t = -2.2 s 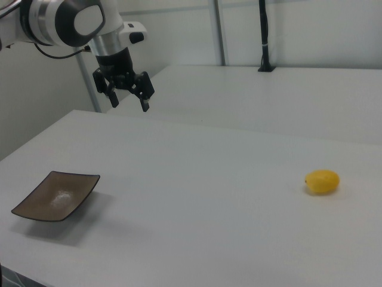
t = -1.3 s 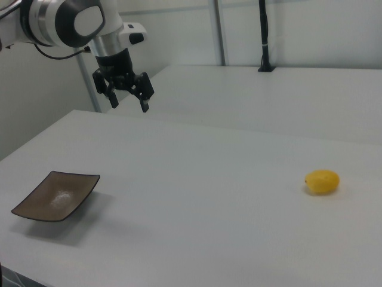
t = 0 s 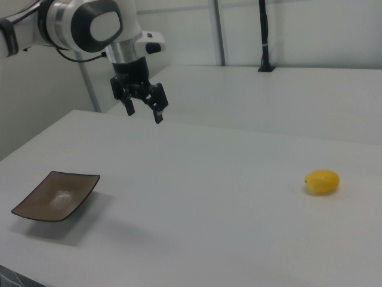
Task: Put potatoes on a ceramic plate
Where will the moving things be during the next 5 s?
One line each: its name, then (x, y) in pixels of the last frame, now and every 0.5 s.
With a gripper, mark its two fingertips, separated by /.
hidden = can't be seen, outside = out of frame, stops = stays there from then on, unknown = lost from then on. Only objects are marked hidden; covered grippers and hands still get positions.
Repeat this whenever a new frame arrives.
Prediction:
yellow lemon-like potato: (322, 182) (322, 182) (322, 182) (322, 182) (322, 182) (322, 181) (323, 179) (323, 177) (300, 164) (250, 137) (200, 110)
gripper: (159, 122)/(134, 115) (208, 123)/(189, 112) (269, 123)/(254, 106) (304, 145)/(291, 125) (319, 171)/(305, 150) (325, 191)/(311, 170) (328, 192)/(315, 173) (327, 189)/(317, 176) (326, 166)/(315, 155) (282, 131)/(270, 122) (208, 113)/(195, 107)

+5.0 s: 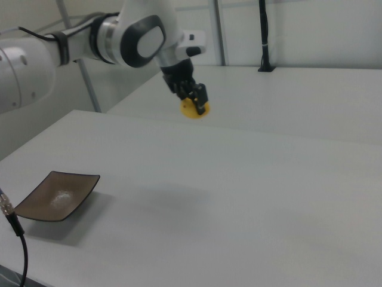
yellow lemon-like potato: (195, 108) (133, 128) (78, 148) (70, 167) (63, 186) (58, 196) stops
gripper: (201, 113)/(187, 107) (133, 129)/(115, 125) (86, 152)/(67, 149) (67, 172)/(49, 171) (67, 192)/(51, 191) (70, 195)/(49, 194) (83, 169)/(60, 166) (117, 128)/(96, 122) (136, 121)/(113, 114) (154, 123)/(125, 118) (151, 123)/(122, 119)

